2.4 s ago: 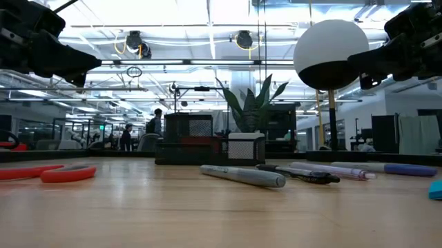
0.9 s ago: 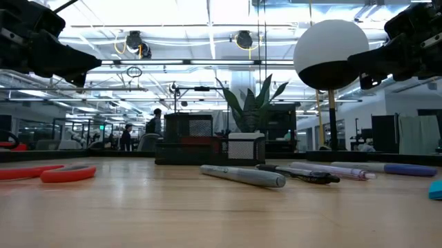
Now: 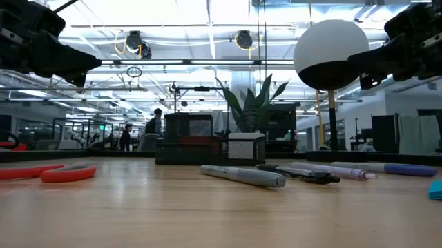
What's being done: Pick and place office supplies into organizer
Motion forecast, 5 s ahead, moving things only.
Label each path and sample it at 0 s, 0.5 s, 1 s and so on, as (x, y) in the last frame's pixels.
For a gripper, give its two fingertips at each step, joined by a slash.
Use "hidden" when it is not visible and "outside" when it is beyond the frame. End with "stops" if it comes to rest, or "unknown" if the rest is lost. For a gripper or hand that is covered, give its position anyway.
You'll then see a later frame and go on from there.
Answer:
robot's left gripper: (99, 63)/(94, 60) (103, 66)/(99, 64) (104, 64)/(99, 62) (105, 51)/(101, 48) (105, 31)/(101, 27) stops
robot's right gripper: (349, 64)/(349, 64) (349, 64)/(349, 64) (349, 64)/(349, 64) (349, 63)/(349, 63) (349, 64)/(349, 64) (349, 64)/(349, 64) (355, 25)/(355, 25) outside outside outside outside

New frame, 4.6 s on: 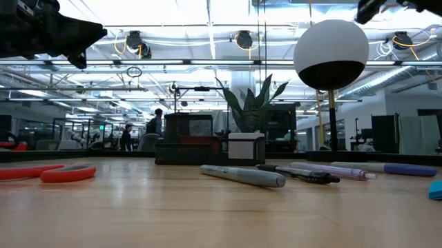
robot's right gripper: outside outside outside outside outside (325, 13)/(325, 13) (336, 25)/(336, 25) (355, 54)/(355, 54) (366, 79)/(366, 79) (361, 89)/(361, 89) (368, 96)/(368, 96)

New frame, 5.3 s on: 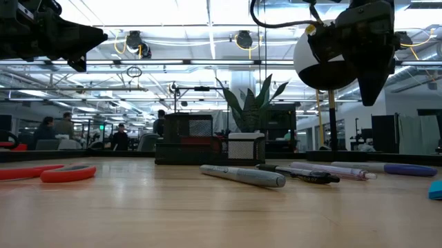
grey marker with purple cap: (384, 168) (384, 168) (384, 168) (384, 168) (383, 167) (387, 167) (387, 167) (376, 164) (354, 156) (319, 137) (278, 108)
robot's right gripper: (368, 97)/(368, 97) (359, 98)/(362, 100) (361, 132)/(368, 136) (366, 143)/(372, 145) (367, 155)/(372, 156) (381, 171)/(384, 171) (372, 166)/(375, 166) (370, 165)/(370, 165) (353, 157)/(353, 158) (310, 128)/(310, 129) (269, 100)/(269, 101)

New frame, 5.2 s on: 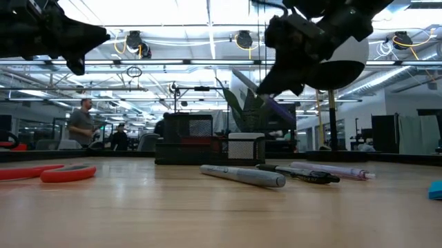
grey marker with purple cap: (263, 96) (247, 66) (231, 37) (238, 18) (234, 9) (228, 2) (222, 2) (216, 1) (216, 1) (215, 1) (209, 1)
robot's left gripper: (109, 37)/(106, 32) (111, 30)/(108, 24) (131, 25)/(121, 4) outside outside outside outside outside outside outside outside
robot's right gripper: (256, 87)/(256, 88) (233, 51)/(233, 52) (228, 32)/(228, 34) (232, 6)/(231, 8) outside outside outside outside outside outside outside

